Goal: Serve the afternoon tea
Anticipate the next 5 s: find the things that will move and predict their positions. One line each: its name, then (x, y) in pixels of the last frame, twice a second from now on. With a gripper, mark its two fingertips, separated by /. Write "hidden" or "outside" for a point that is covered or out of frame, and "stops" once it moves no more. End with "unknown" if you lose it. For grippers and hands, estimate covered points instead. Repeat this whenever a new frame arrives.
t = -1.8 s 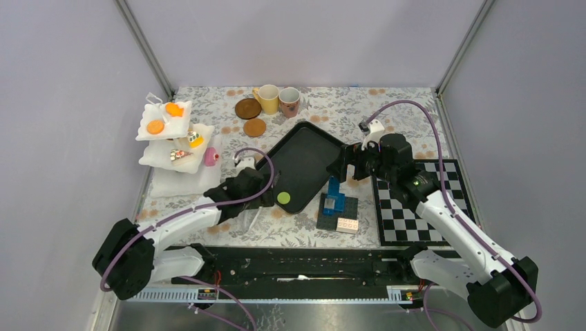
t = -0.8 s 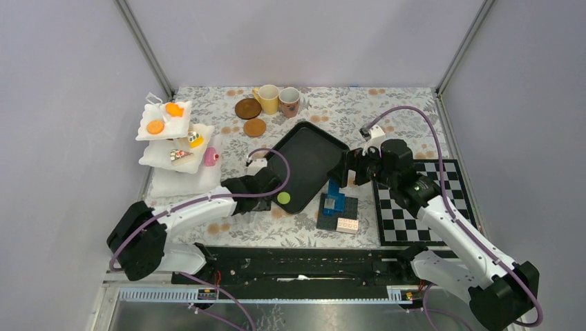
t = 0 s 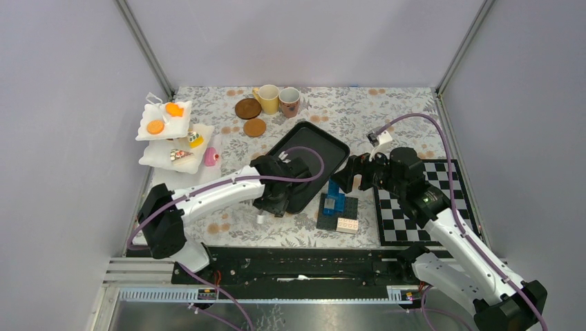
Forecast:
metal serving tongs: (272, 194) (273, 191) (274, 189) (274, 191) (275, 187) (275, 180) (267, 165) hidden hidden hidden hidden
robot's left gripper: (263, 209)/(275, 214) (262, 205)/(274, 212) (261, 204)/(273, 212) (262, 206)/(274, 213) (262, 205)/(273, 212) (264, 196)/(274, 202) (247, 164)/(259, 168) (178, 141)/(193, 140) (169, 146)/(183, 144) (172, 152)/(186, 151) (168, 151)/(185, 149)

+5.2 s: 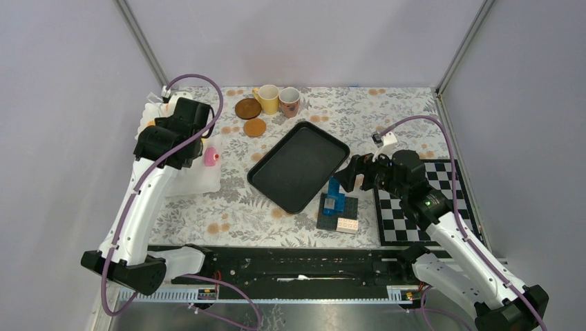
metal serving tongs: hidden (211, 124) (284, 176) (297, 186) stops
robot's left gripper: (168, 150)/(185, 148) (212, 135)/(225, 135) (273, 182)/(284, 186) (285, 188)/(298, 194) (286, 187)/(306, 196) (285, 159)/(311, 166) (263, 132)/(288, 130) (254, 120)/(275, 115) (255, 121)/(261, 120) (256, 131)/(260, 129) (254, 132)/(257, 131)
robot's right gripper: (334, 174)/(356, 167) (336, 173)/(358, 166) (342, 172)/(365, 168) (347, 174)/(370, 170) (347, 177)/(370, 173) (347, 176)/(370, 173) (350, 163)/(375, 164) (340, 113)/(364, 120) (349, 108)/(372, 115) (350, 111)/(373, 118) (350, 113)/(373, 120)

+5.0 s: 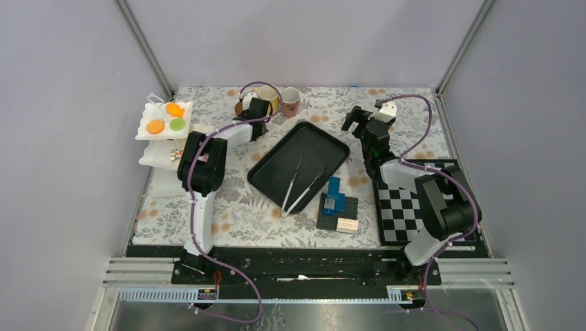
dark brown coaster: (247, 109) (247, 109) (247, 109) (247, 109) hidden (248, 108) (248, 108) (248, 108) (248, 108) (247, 113) (246, 123)
robot's left gripper: (254, 132)/(256, 131) (244, 138)/(247, 137) (244, 149)/(246, 148) (245, 152)/(251, 150) (244, 114)/(247, 113) (243, 117)/(243, 117) (246, 116)/(246, 116) (246, 112)/(246, 112) (245, 108)/(245, 108) (245, 115)/(245, 115) (240, 129)/(240, 129)

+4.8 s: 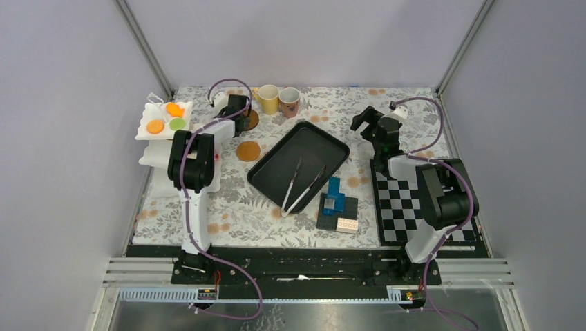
robot's left gripper: (240, 126)/(240, 126) (239, 133)/(239, 133) (245, 131)/(245, 131) (252, 130)/(252, 130) (253, 129)/(257, 127) (246, 113)/(260, 104) (256, 102)/(266, 89) (259, 109)/(266, 98) (260, 104)/(263, 100) (259, 107)/(260, 107) (253, 101)/(253, 101)

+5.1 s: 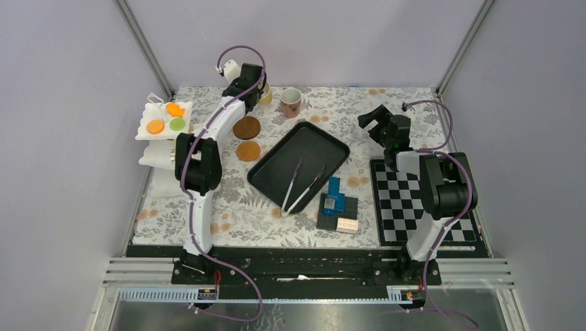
yellow mug: (261, 92) (255, 101) (250, 109) (244, 112) (243, 116) stops
robot's left gripper: (250, 96)/(251, 95) (236, 95)/(237, 94) (237, 105)/(238, 105) (233, 113)/(234, 113) (233, 116)/(234, 116) (231, 119)/(232, 119) (228, 119)/(243, 109) (262, 112)/(277, 96) (278, 118)/(287, 101) (285, 112)/(289, 101) (286, 110)/(287, 109)

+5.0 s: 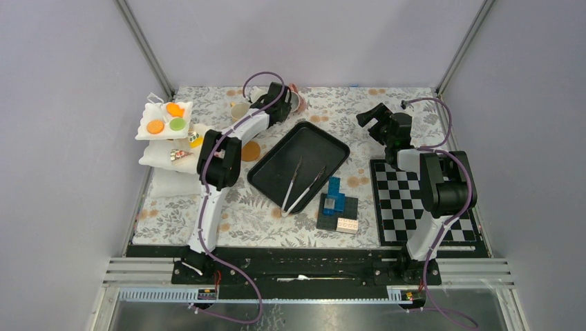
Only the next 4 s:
pink patterned mug: (293, 101) (281, 101) (250, 119) (251, 137) (248, 140) stops
robot's left gripper: (286, 110)/(287, 110) (270, 107)/(271, 106) (236, 126)/(236, 125) (239, 140)/(240, 140) (236, 142)/(237, 142) (235, 145)/(236, 144) (229, 142)/(244, 137) (274, 129)/(300, 132) (204, 125)/(225, 143)
robot's right gripper: (359, 115)/(373, 127) (359, 115)/(373, 127) (358, 115)/(372, 128) (358, 116)/(371, 129) (358, 116)/(371, 128) (358, 116)/(371, 128) (360, 115)/(377, 127) (381, 132)/(408, 136) (447, 175)/(481, 172)

